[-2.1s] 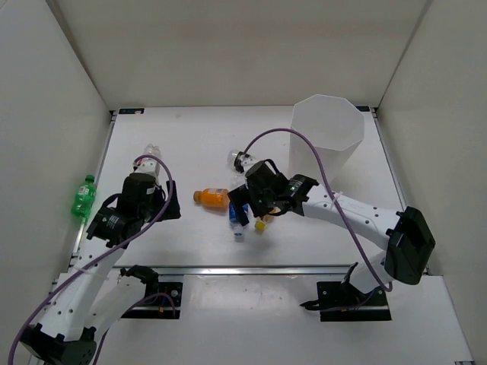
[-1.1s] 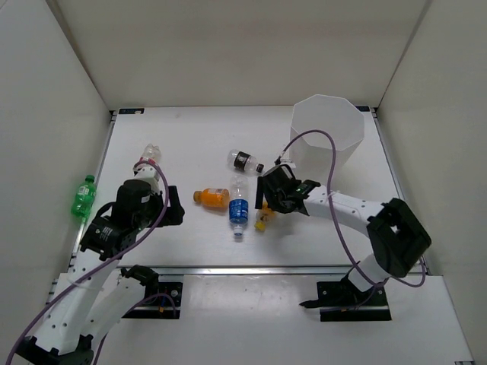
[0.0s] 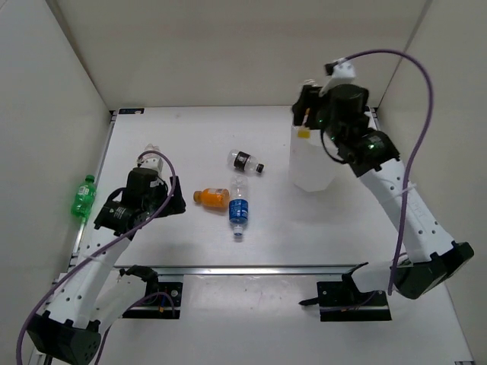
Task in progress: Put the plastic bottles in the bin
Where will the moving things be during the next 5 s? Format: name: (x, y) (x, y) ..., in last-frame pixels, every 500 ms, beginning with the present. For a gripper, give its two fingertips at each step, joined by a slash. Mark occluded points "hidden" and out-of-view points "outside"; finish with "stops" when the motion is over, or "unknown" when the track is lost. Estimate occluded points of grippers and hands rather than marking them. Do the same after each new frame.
small bottle with yellow cap: (307, 109) (316, 130) hidden hidden hidden hidden (308, 174) hidden hidden hidden hidden
clear bottle with red label: (148, 163) (148, 163) (148, 163) (148, 163) (158, 156) (200, 136) (239, 163) (243, 158) (241, 155) (251, 163) (259, 163)
white bin: (325, 142) (325, 142) (325, 142) (325, 142) (324, 142) (316, 146) (309, 158) (318, 161) stops
robot's left gripper: (157, 206)/(184, 202) (140, 203)/(166, 195) (129, 170)/(153, 165) (134, 168)/(156, 164) (141, 170)/(157, 167) (201, 147)/(216, 151) (231, 174)/(239, 179) (239, 169)/(244, 176) (244, 168)/(247, 175) (251, 178)/(255, 185) (252, 179)/(257, 186)
robot's right gripper: (295, 108)/(311, 108) (317, 113)/(344, 114) (320, 110)/(350, 108) (326, 120)/(354, 120) (330, 130)/(358, 132) (263, 157)/(284, 148) (258, 161)/(276, 153) (265, 138)/(286, 127) (257, 153)/(274, 140) (245, 160)/(257, 146) (249, 155)/(257, 147)

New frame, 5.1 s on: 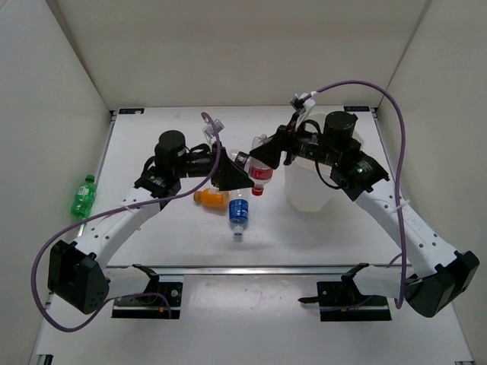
clear bottle with red label: (261, 163) (316, 125) (333, 132) (336, 141) (336, 158) hidden hidden hidden hidden hidden hidden
green bottle: (84, 197) (84, 197) (84, 197) (84, 197) (84, 197) (84, 197) hidden hidden (219, 154) (237, 171) (247, 176)
white bin: (320, 161) (329, 157) (336, 154) (338, 154) (342, 156) stops
robot's left gripper: (248, 174)/(253, 183) (183, 145)/(207, 145) (105, 173)/(132, 165) (63, 196)/(88, 181) (72, 199)/(97, 188) (68, 205)/(93, 198) (79, 203)/(87, 202) (119, 156)/(134, 154) (213, 171)/(222, 176) (227, 185)/(234, 190) (233, 186)/(239, 191)
robot's right gripper: (253, 151)/(263, 142) (318, 104)/(334, 100) (324, 112)/(339, 110) (348, 126)/(365, 129) (342, 119)/(363, 126) (342, 117)/(362, 127) (343, 118)/(362, 128) (330, 121)/(352, 126) (261, 136)/(280, 123) (237, 167)/(251, 155) (236, 164)/(243, 158)

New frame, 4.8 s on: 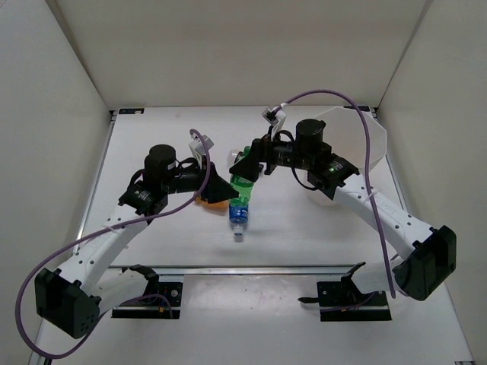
green bottle: (243, 177) (252, 174) (317, 130) (349, 148) hidden hidden hidden hidden hidden hidden hidden
clear bottle with blue label: (238, 205) (238, 205) (238, 205) (238, 205) (238, 205) (238, 205) (244, 197) (267, 153) (351, 103) hidden (339, 153)
robot's left gripper: (232, 187)/(238, 193) (230, 180)/(243, 188) (193, 179)/(216, 177) (176, 192)/(201, 187) (142, 196)/(169, 188) (141, 212)/(168, 204) (136, 209)/(164, 200) (146, 182)/(173, 175) (150, 170)/(176, 161) (144, 181)/(170, 172) (138, 216)/(166, 206)
robot's right gripper: (233, 168)/(245, 157) (242, 158)/(250, 153) (312, 100)/(327, 97) (343, 124)/(372, 126) (244, 142)/(271, 129) (229, 206)/(251, 195) (240, 211)/(254, 206) (251, 154)/(267, 151) (335, 114)/(357, 116) (283, 117)/(311, 106) (205, 205)/(213, 184)

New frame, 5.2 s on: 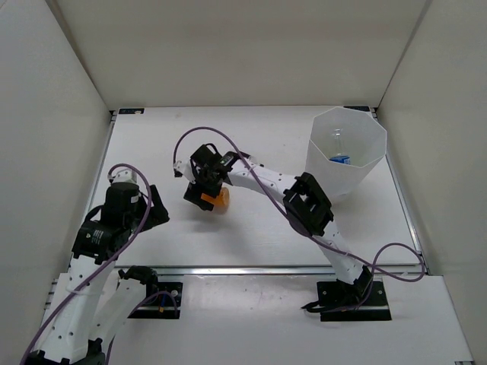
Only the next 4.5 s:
orange bottle: (212, 198) (246, 183) (310, 157) (358, 154) (358, 154) (358, 154) (358, 154) (358, 154) (358, 156) (360, 161)
clear bottle with black label: (245, 161) (245, 161) (245, 161) (245, 161) (245, 161) (245, 161) (246, 145) (284, 117) (352, 126) (350, 143)
robot's left gripper: (139, 220)/(166, 210) (140, 215)/(167, 205) (156, 190)/(181, 182) (161, 166)/(186, 159) (149, 200)/(176, 192) (145, 219)/(172, 211) (144, 215)/(171, 207) (155, 194)/(181, 188) (166, 174)/(191, 168) (158, 174)/(185, 169)
robot's right gripper: (205, 207)/(212, 186) (214, 197)/(221, 185) (328, 98)/(347, 93) (329, 119)/(357, 116) (240, 137)/(260, 121) (230, 159)/(245, 144) (240, 166)/(249, 158) (284, 91)/(301, 84) (334, 126)/(364, 124) (382, 156)/(416, 169)

